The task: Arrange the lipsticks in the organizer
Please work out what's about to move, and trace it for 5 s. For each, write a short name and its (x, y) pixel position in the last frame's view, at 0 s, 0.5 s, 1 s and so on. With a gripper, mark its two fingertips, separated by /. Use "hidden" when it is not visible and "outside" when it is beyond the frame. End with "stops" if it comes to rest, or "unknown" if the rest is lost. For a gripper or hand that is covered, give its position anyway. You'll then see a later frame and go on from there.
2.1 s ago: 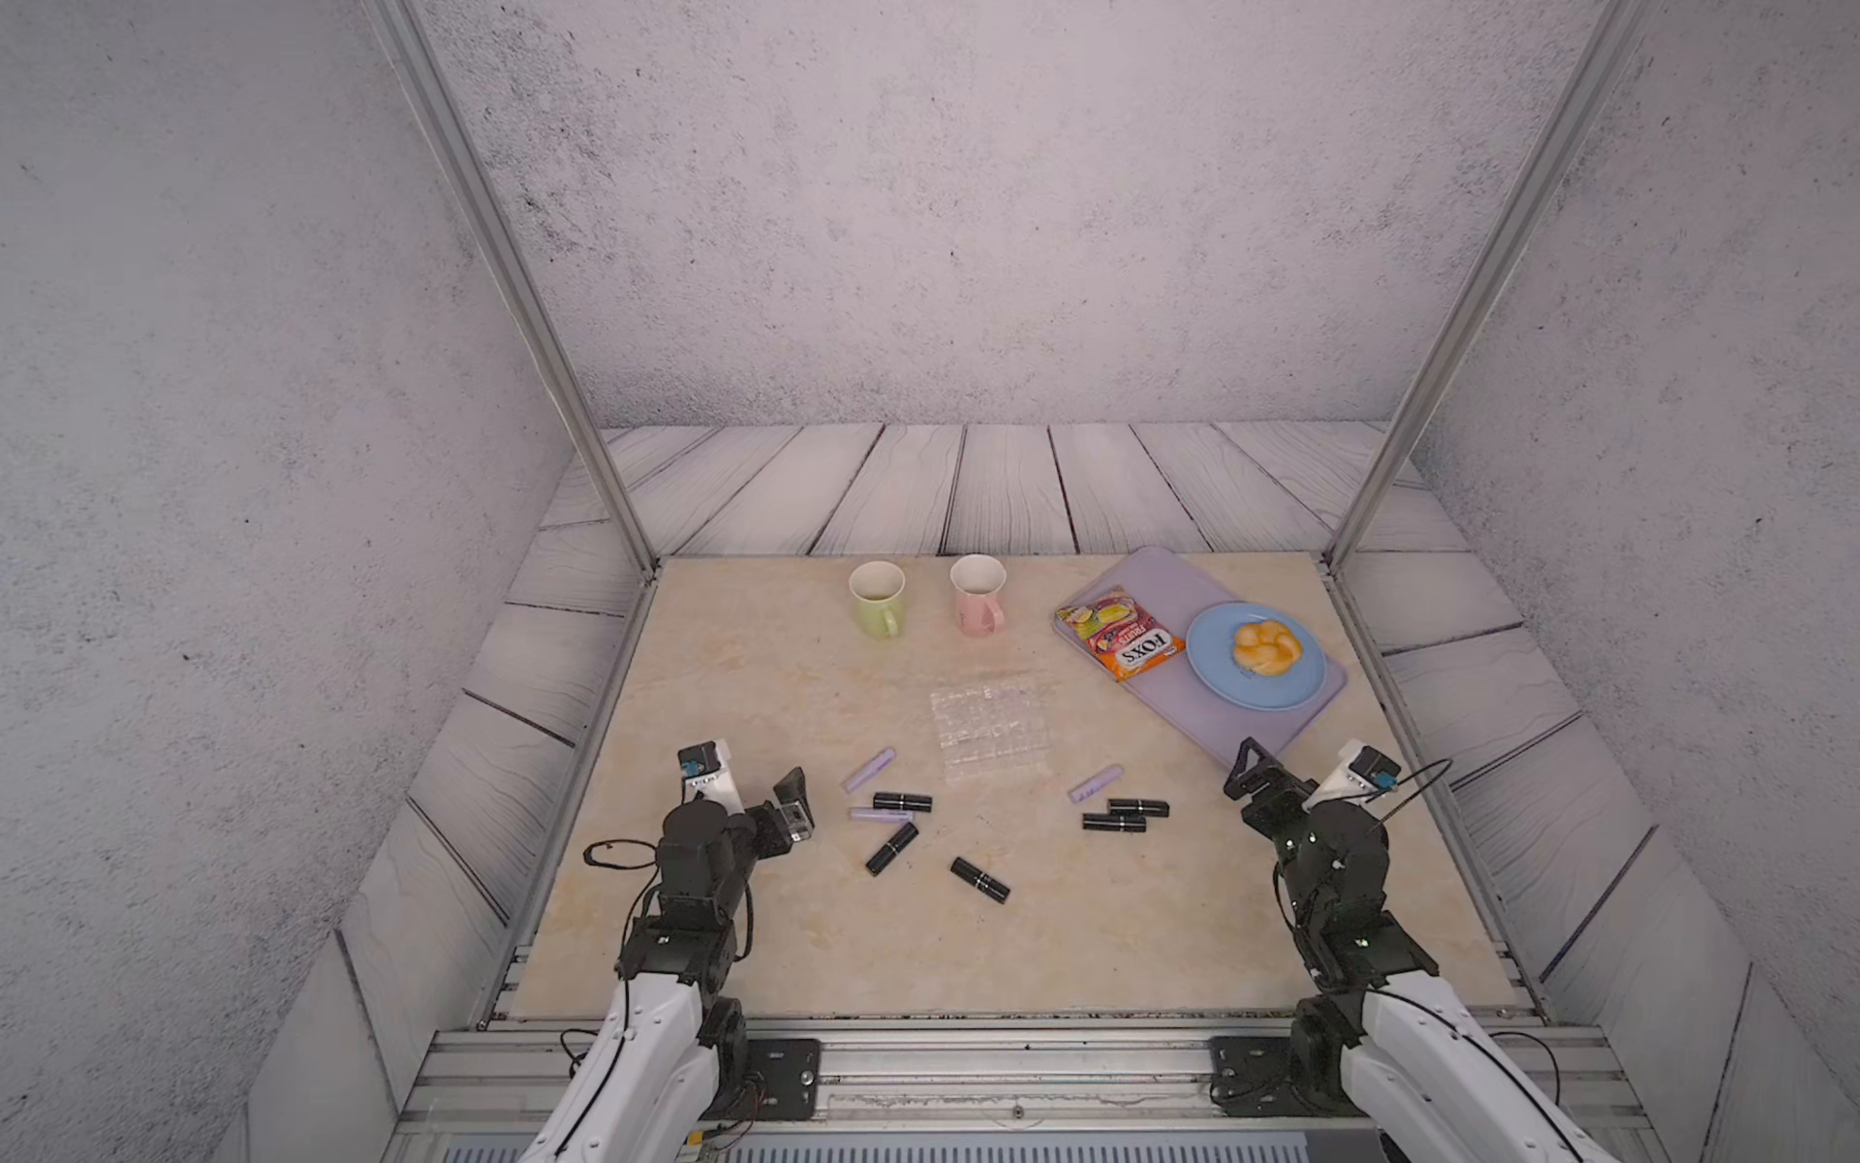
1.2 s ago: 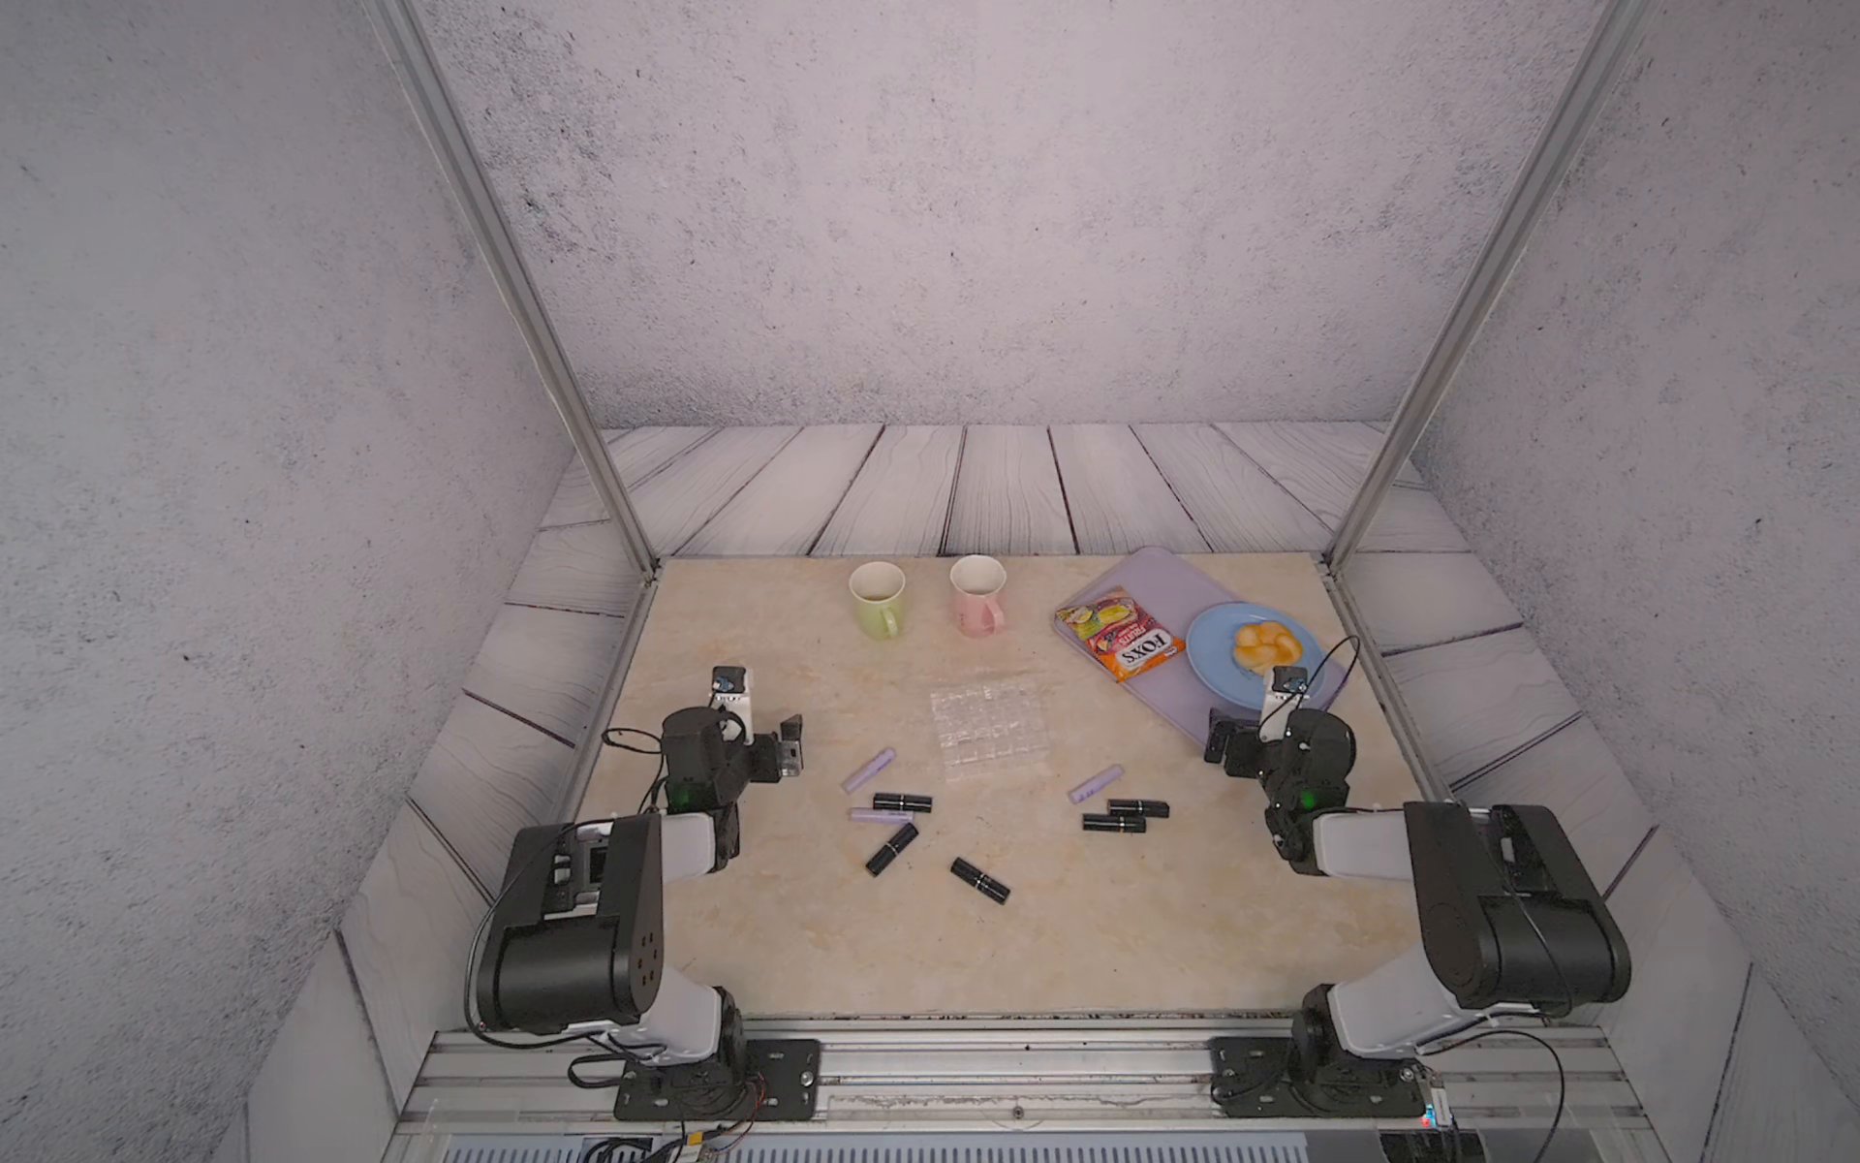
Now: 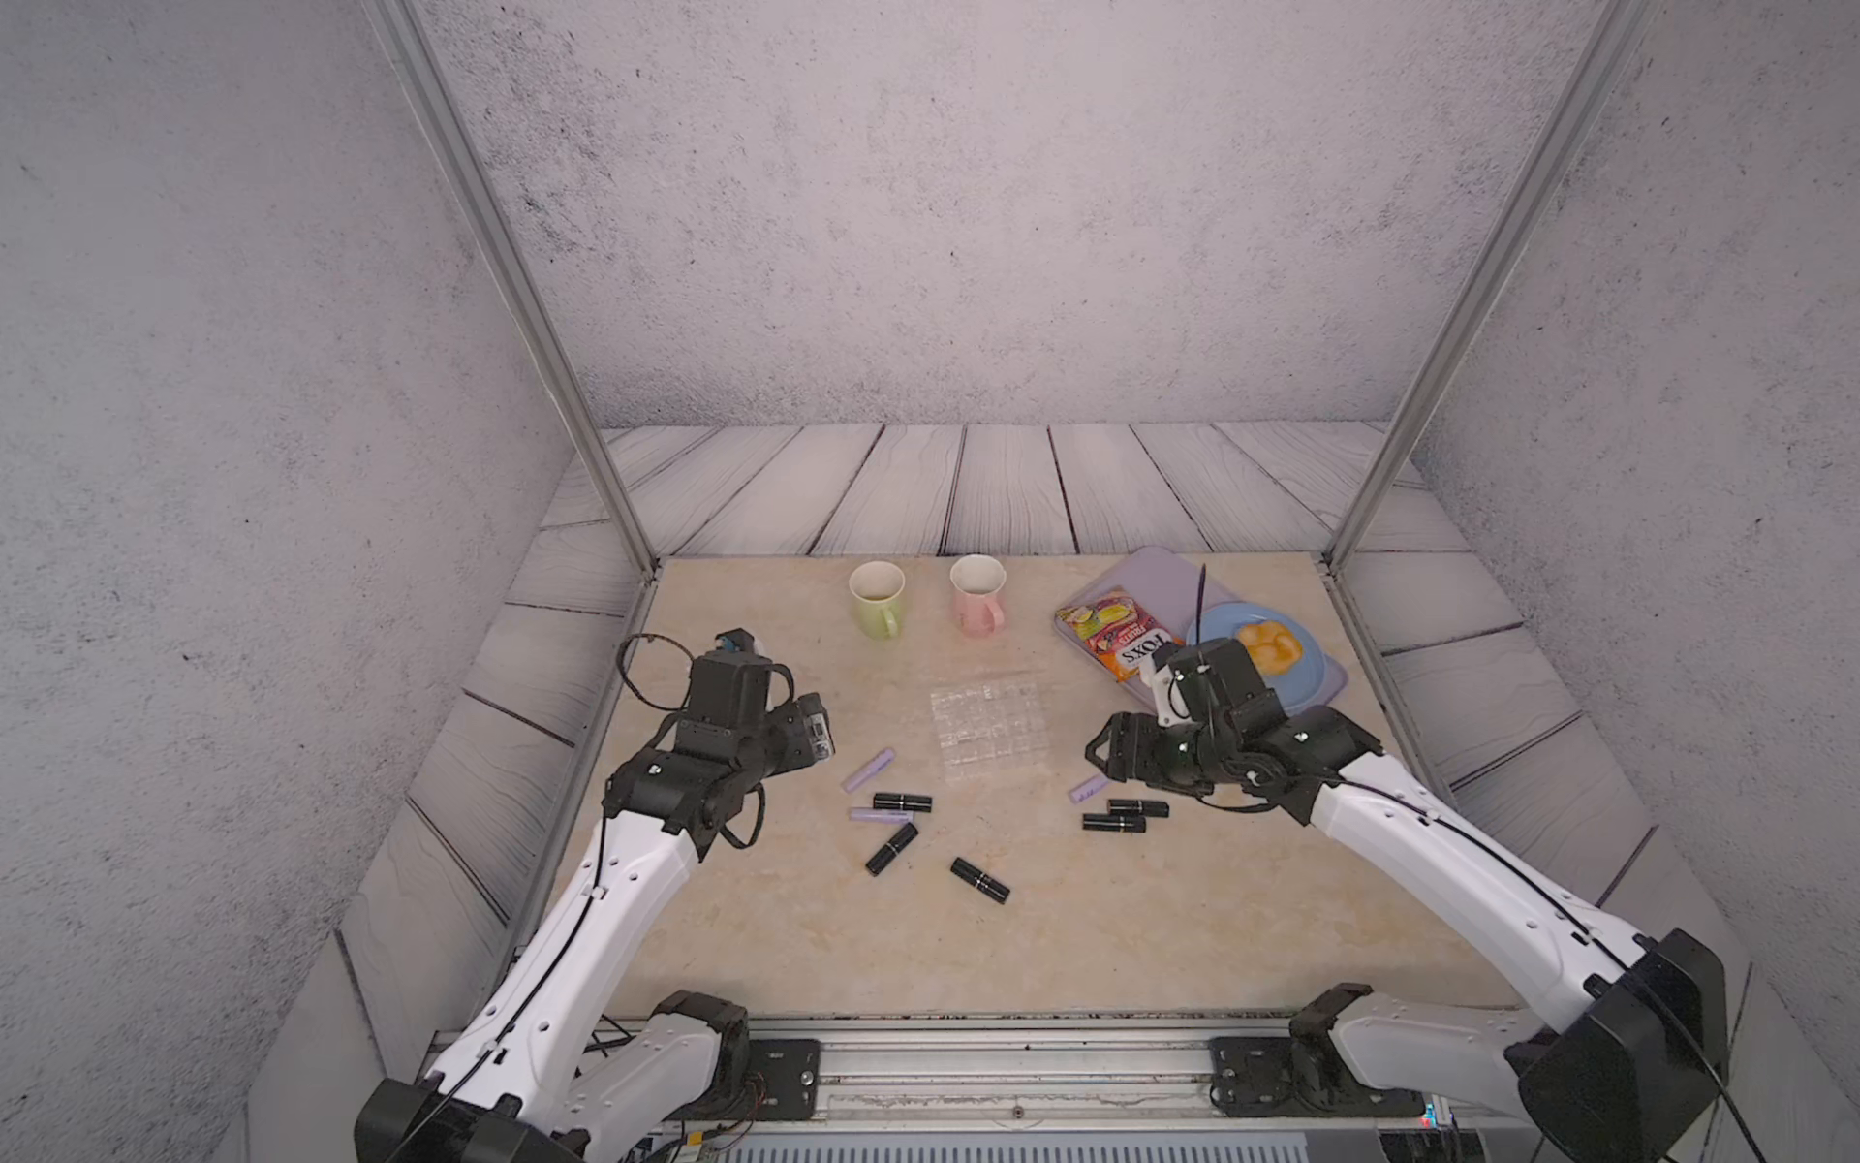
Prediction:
lavender lipstick tube: (1096, 782) (1096, 782) (1096, 782) (1096, 782) (1092, 780) (1071, 772) (1051, 763) (1028, 756) (997, 759) (979, 744) (977, 759)
robot's left gripper: (761, 734)/(825, 717) (879, 753)/(936, 759) (867, 749)/(927, 758) (867, 745)/(926, 754) (864, 744)/(924, 752) (862, 747)/(922, 754) (891, 765)/(960, 769) (981, 780)/(1028, 784) (1014, 779)/(1032, 781) (987, 771)/(996, 774) (992, 780)/(1002, 785)
robot's right gripper: (1092, 750)/(1139, 762) (1101, 757)/(1131, 767) (1100, 763)/(1136, 778) (1099, 760)/(1130, 774) (1097, 767)/(1123, 780) (1099, 760)/(1110, 766) (1081, 729)/(1088, 734) (1020, 726)/(1027, 727) (996, 728)/(1002, 729) (987, 725)/(1016, 731) (980, 756)/(1002, 757)

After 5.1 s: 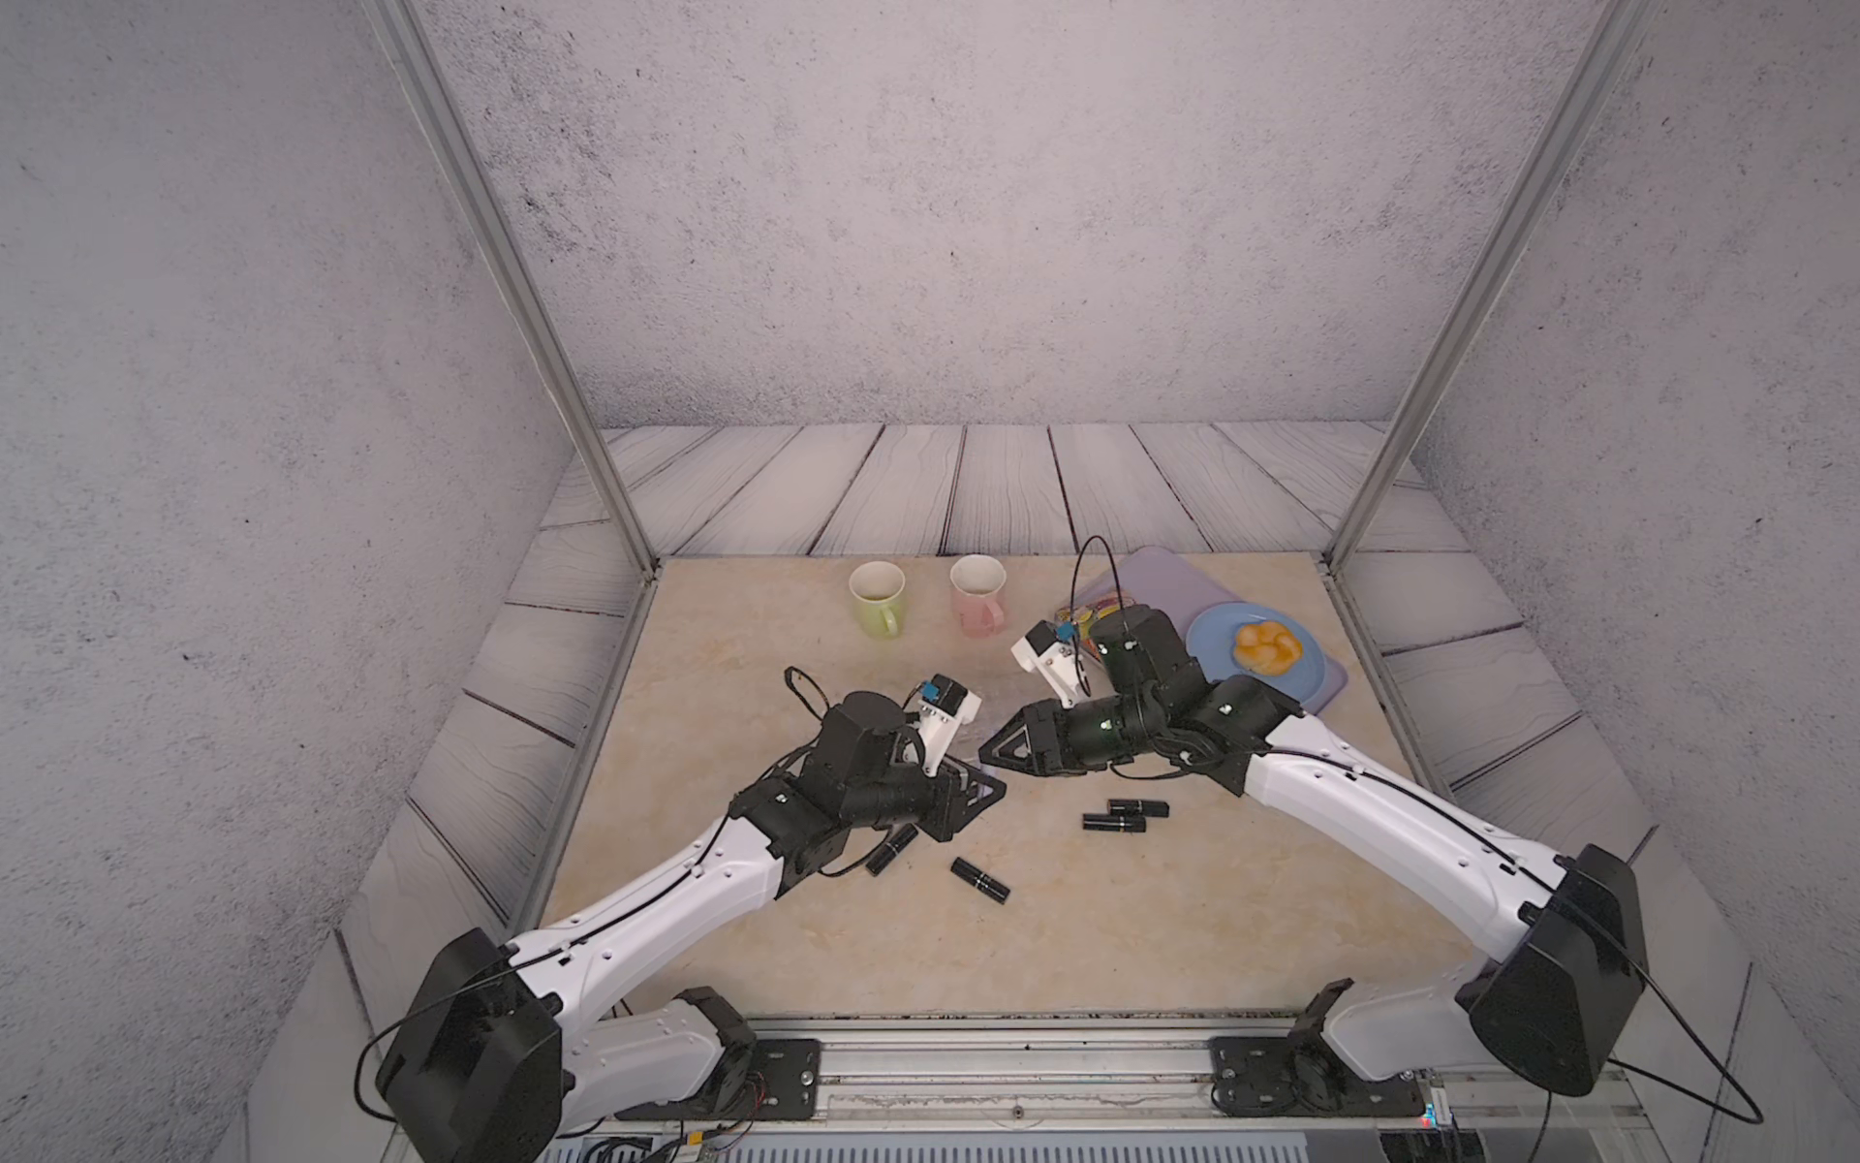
lavender lipstick tube: (976, 762) (986, 722) (995, 682) (956, 698) hidden hidden hidden hidden hidden hidden hidden
robot's left gripper: (995, 784)/(1004, 789) (995, 790)/(1004, 796) (867, 726)/(916, 720) (781, 756)/(832, 732) (781, 757)/(832, 733) (779, 758)/(830, 734) (781, 762)/(830, 738) (783, 763)/(831, 740) (785, 761)/(833, 737) (788, 759)/(833, 738) (799, 782)/(845, 765)
robot's right gripper: (981, 756)/(1000, 757) (989, 758)/(996, 758) (1011, 661)/(1019, 662) (948, 679)/(956, 677) (935, 666)/(943, 664) (936, 665)/(944, 663) (933, 667)/(941, 665) (937, 669)/(946, 667) (932, 678)/(940, 676) (929, 697)/(945, 693) (926, 681)/(964, 674)

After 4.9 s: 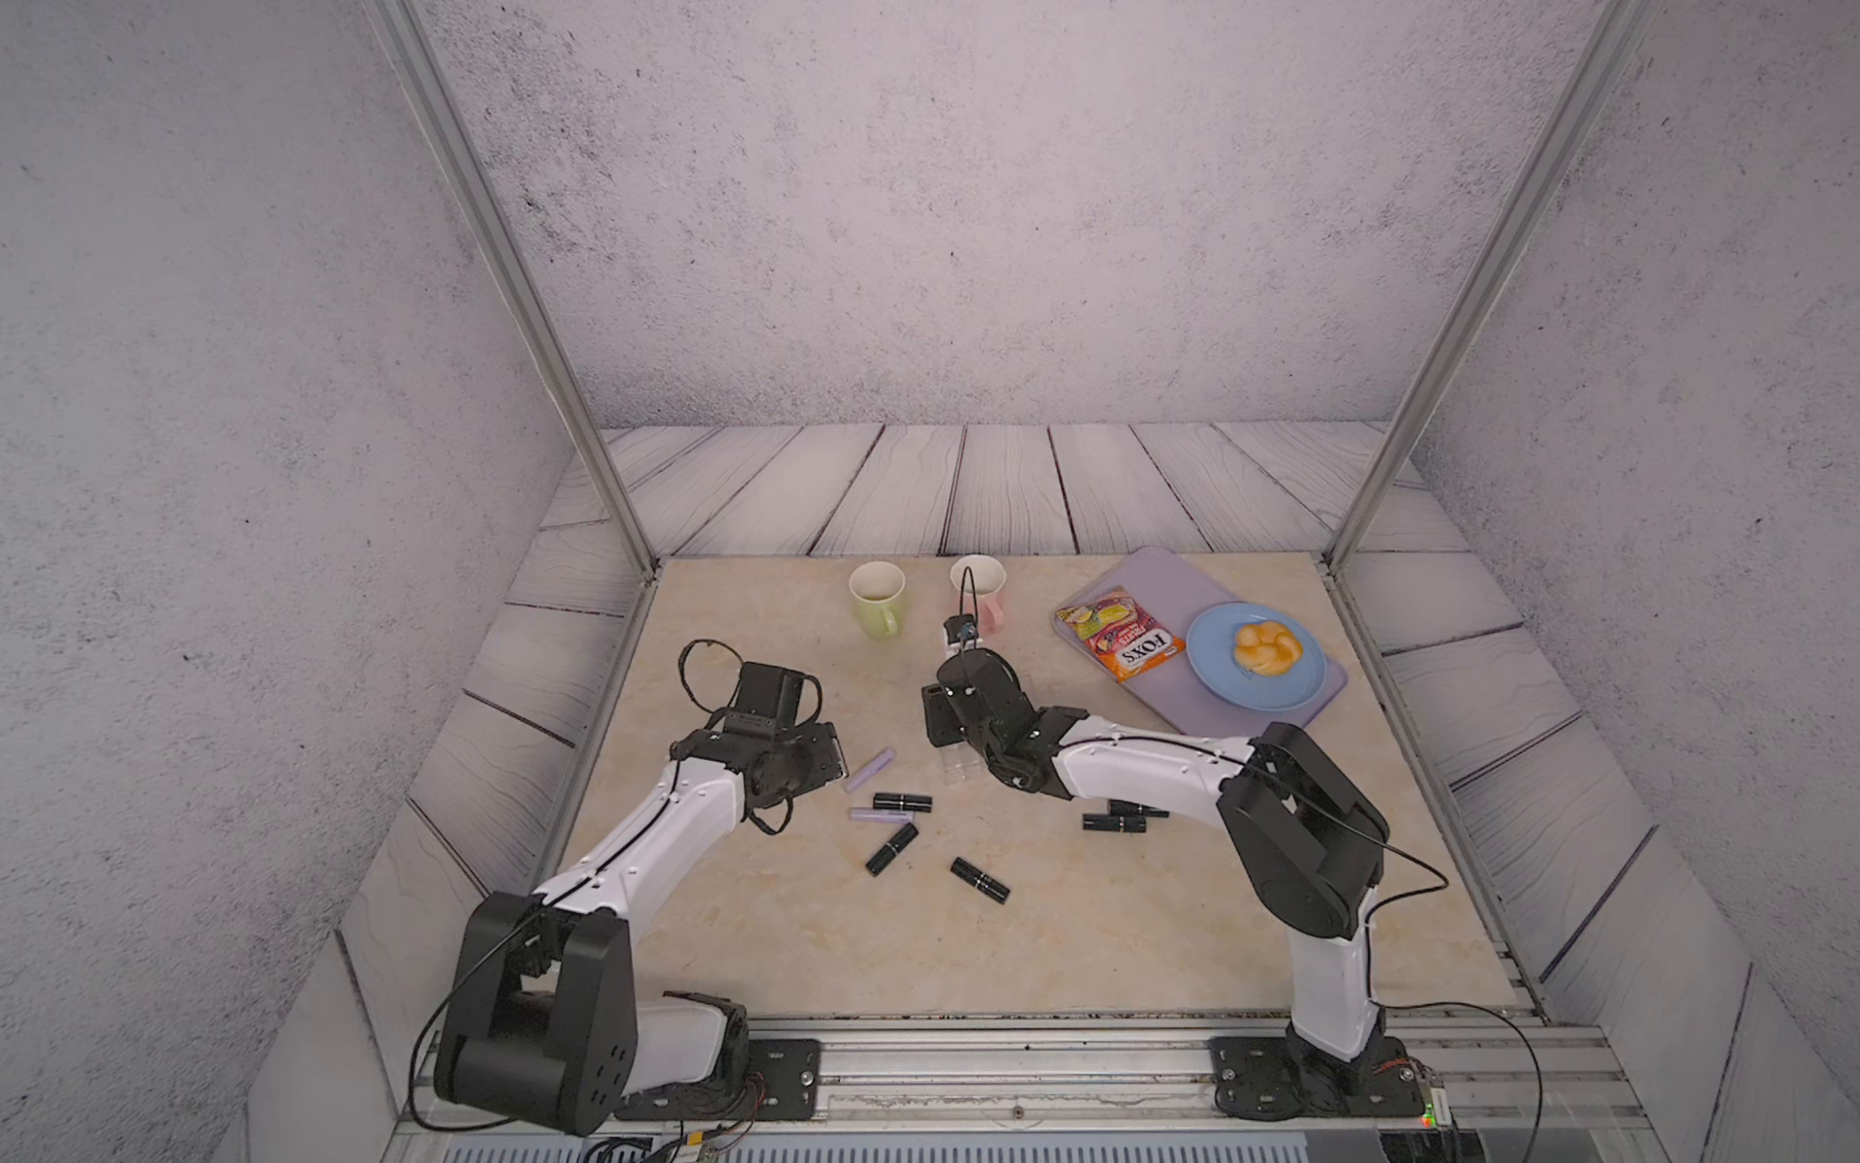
lavender lipstick tube: (869, 768) (869, 768) (869, 768) (869, 768) (866, 776) (895, 753) (918, 736) (933, 730) (939, 739) (982, 798) (1000, 824)
robot's left gripper: (796, 775)/(840, 757) (825, 756)/(871, 745) (860, 751)/(899, 753) (866, 763)/(891, 765) (869, 754)/(881, 755) (867, 703)/(878, 701) (903, 703)/(909, 698) (921, 710)/(925, 705) (919, 733)/(934, 709) (948, 773)/(976, 755) (978, 811)/(997, 800)
robot's right gripper: (923, 691)/(959, 684) (960, 701)/(999, 694) (988, 731)/(1026, 723) (995, 741)/(1032, 733) (994, 741)/(1031, 733) (943, 761)/(980, 751) (929, 765)/(953, 765) (932, 759)/(946, 759) (941, 766)/(947, 765) (1011, 845)/(1018, 840) (1016, 855)/(1022, 849)

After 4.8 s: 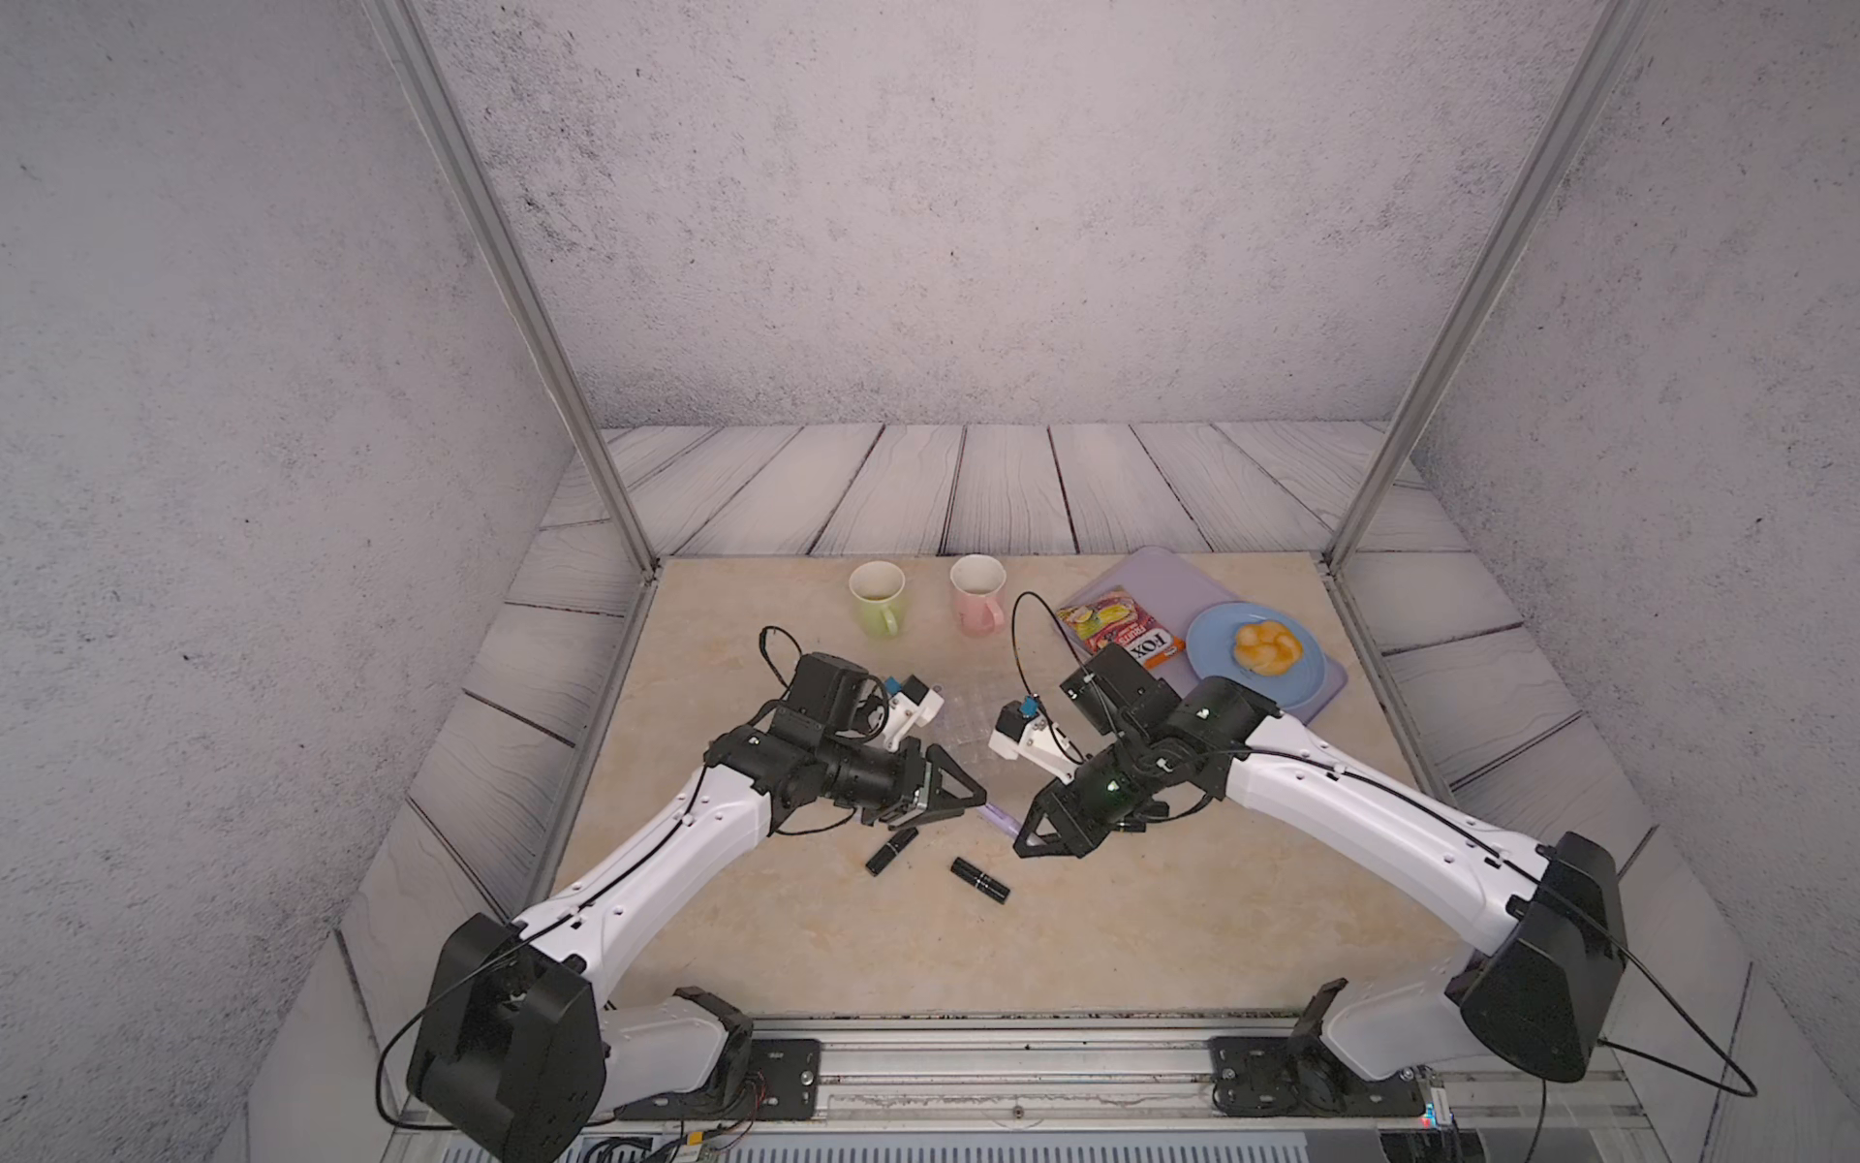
lavender lipstick tube: (1000, 823) (1000, 826) (964, 774) (964, 730) (980, 713) (992, 715) (994, 718) (992, 718) (991, 718) (1024, 681) hidden
robot's left gripper: (963, 808)/(985, 797) (990, 812)/(998, 806) (957, 759)/(962, 752) (932, 717)/(937, 710) (949, 704)/(955, 699) (969, 711)/(977, 707) (972, 715)/(980, 712) (968, 717)/(976, 714) (969, 726)/(984, 722) (838, 712)/(893, 685) (770, 760)/(831, 728)
robot's right gripper: (1018, 852)/(1025, 846) (1015, 857)/(1021, 851) (1000, 814)/(1031, 805) (997, 705)/(1014, 735) (995, 693)/(1003, 720) (1003, 696)/(1007, 715) (1008, 695)/(1012, 720) (1005, 700)/(1008, 724) (1004, 699)/(1005, 710) (1052, 654)/(1056, 662) (960, 662)/(970, 660)

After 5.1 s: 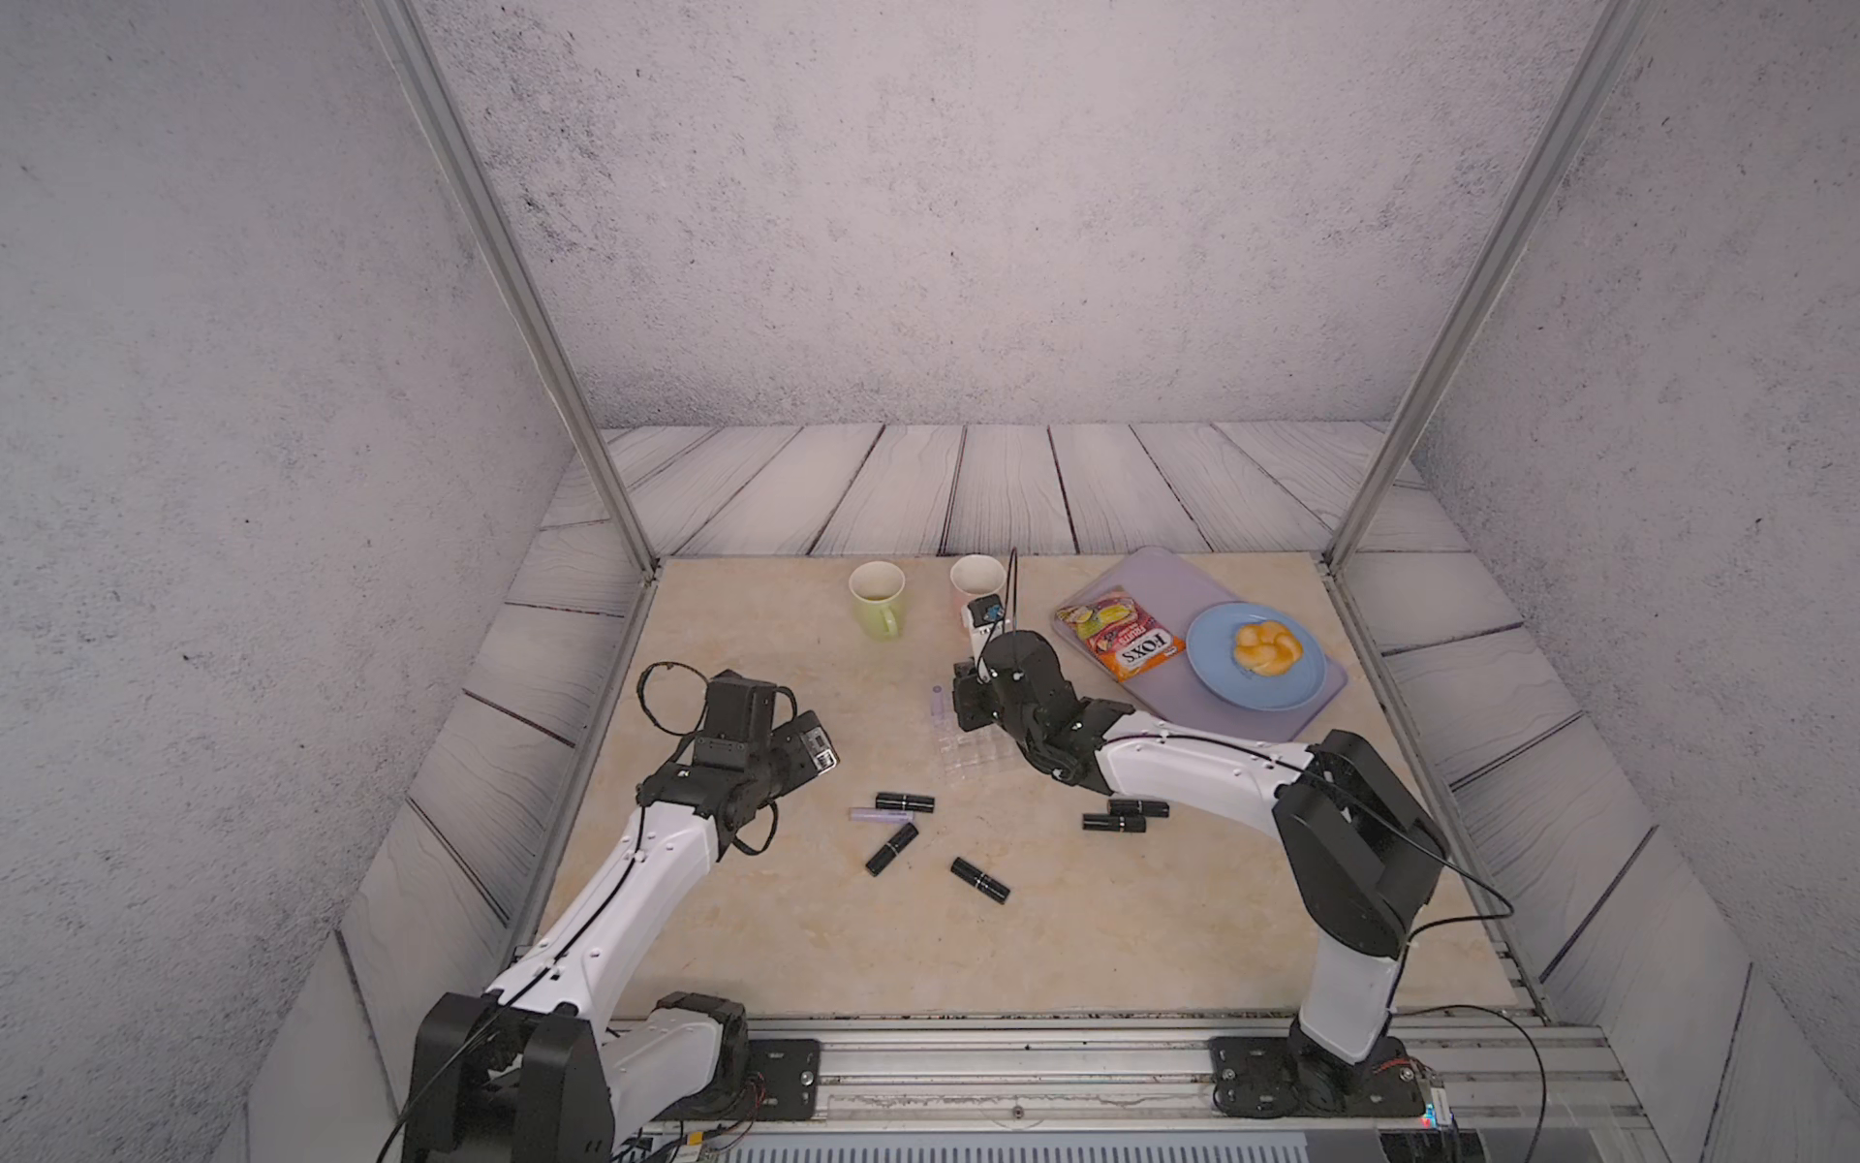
lavender lipstick tube: (878, 814) (878, 814) (878, 814) (878, 814) (878, 814) (878, 814) (878, 814) (878, 814) hidden hidden (982, 730)
black lipstick: (892, 849) (892, 849) (892, 849) (892, 849) (892, 849) (892, 849) (892, 849) (892, 849) (899, 858) (909, 869) (921, 884)
robot's left gripper: (769, 773)/(828, 739) (783, 770)/(838, 736) (787, 770)/(840, 737) (790, 776)/(841, 744) (790, 789)/(840, 761) (825, 782)/(873, 770) (701, 780)/(747, 743) (708, 787)/(747, 746) (716, 782)/(753, 741) (720, 783)/(756, 742) (800, 767)/(838, 742)
robot's right gripper: (958, 666)/(968, 663) (944, 660)/(953, 657) (940, 658)/(950, 655) (941, 670)/(961, 665) (948, 654)/(986, 648) (964, 760)/(995, 749) (872, 826)/(890, 804) (861, 824)/(876, 804) (861, 834)/(872, 816) (858, 819)/(864, 810) (968, 702)/(976, 701)

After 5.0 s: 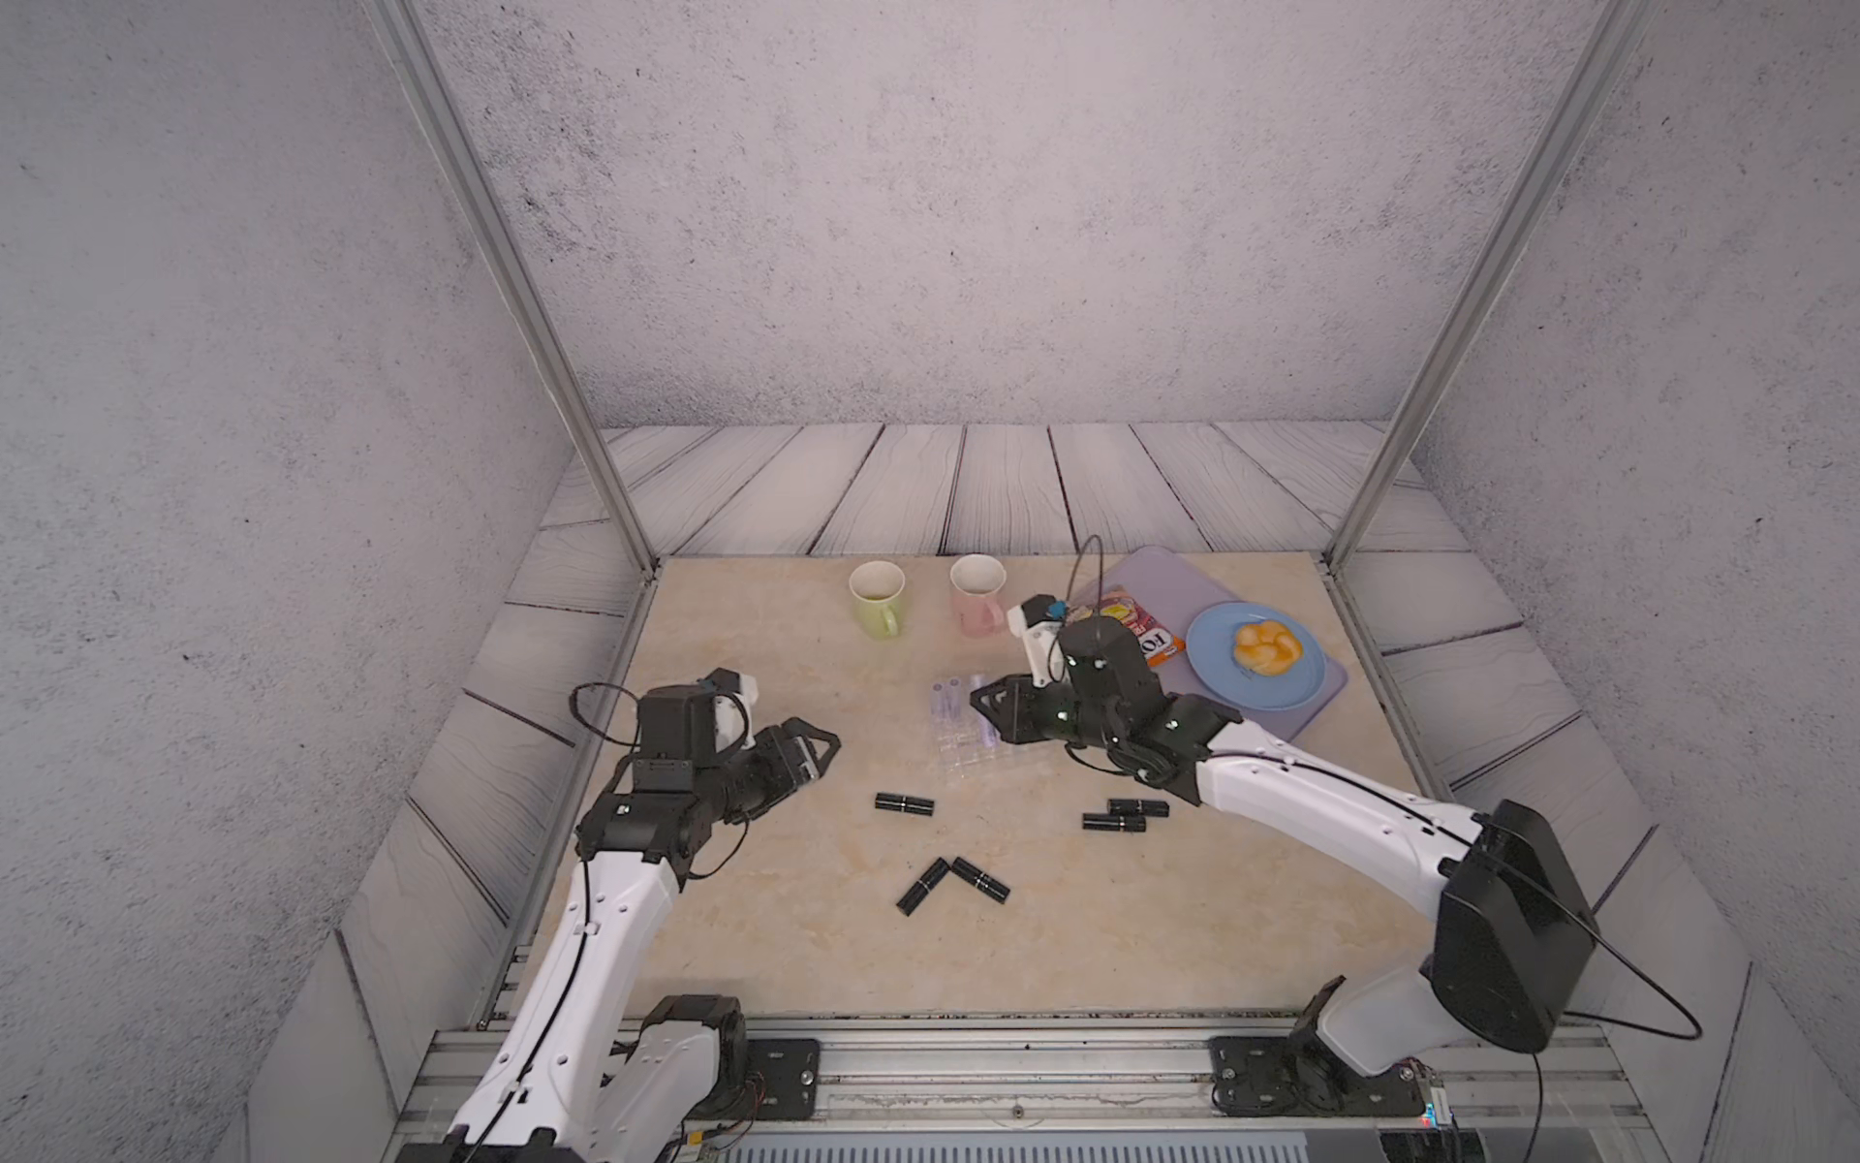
robot's left gripper: (800, 767)/(838, 742) (958, 792)/(986, 789) (978, 765)/(991, 765) (962, 763)/(972, 766) (954, 773)/(964, 779) (953, 778)/(963, 784) (927, 757)/(965, 775) (776, 745)/(828, 726) stops
robot's right gripper: (968, 702)/(976, 701) (980, 707)/(982, 710) (969, 710)/(971, 714) (979, 702)/(985, 721) (969, 718)/(978, 727) (965, 727)/(976, 738) (976, 711)/(981, 716) (990, 650)/(1000, 650) (978, 660)/(987, 658) (968, 659)/(978, 658) (959, 655)/(969, 653)

